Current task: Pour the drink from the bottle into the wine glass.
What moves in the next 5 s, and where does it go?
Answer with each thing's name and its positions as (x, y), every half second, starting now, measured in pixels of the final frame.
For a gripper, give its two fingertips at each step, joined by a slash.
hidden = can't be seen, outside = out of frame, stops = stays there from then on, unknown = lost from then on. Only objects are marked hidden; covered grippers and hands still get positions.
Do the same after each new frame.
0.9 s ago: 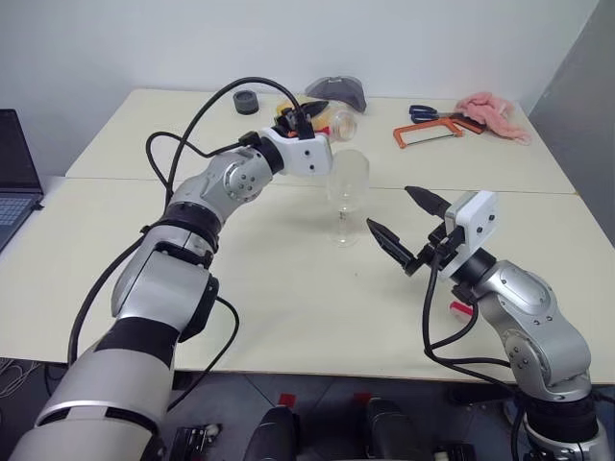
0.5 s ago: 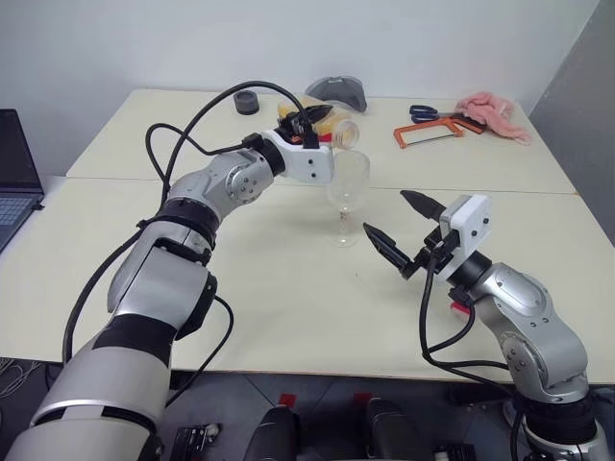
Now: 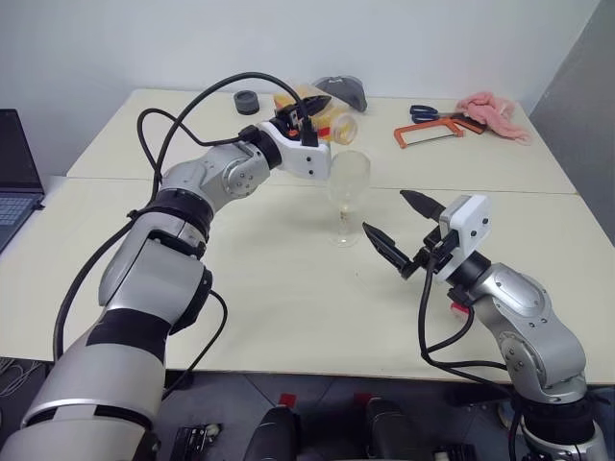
clear plastic bottle of orange drink: (314, 114) (313, 109) (310, 104) (310, 103) (309, 101) (308, 100) (307, 99) (311, 96) (293, 107) (245, 141) (225, 160)
left gripper: (332, 97)/(315, 129) (332, 94)/(314, 125) (330, 90)/(311, 121) (331, 89)/(311, 120) (329, 89)/(310, 119) (328, 87)/(309, 118) (328, 85)/(308, 116) (329, 80)/(312, 112) (310, 103)/(282, 109) (267, 138)/(226, 136) (246, 159)/(204, 158)
right gripper: (400, 191)/(362, 223) (399, 188)/(362, 220) (400, 189)/(362, 221) (400, 191)/(362, 222) (401, 193)/(362, 224) (400, 194)/(362, 225) (400, 195)/(362, 226) (400, 195)/(362, 225) (388, 201)/(352, 235) (361, 209)/(332, 251) (346, 209)/(319, 250)

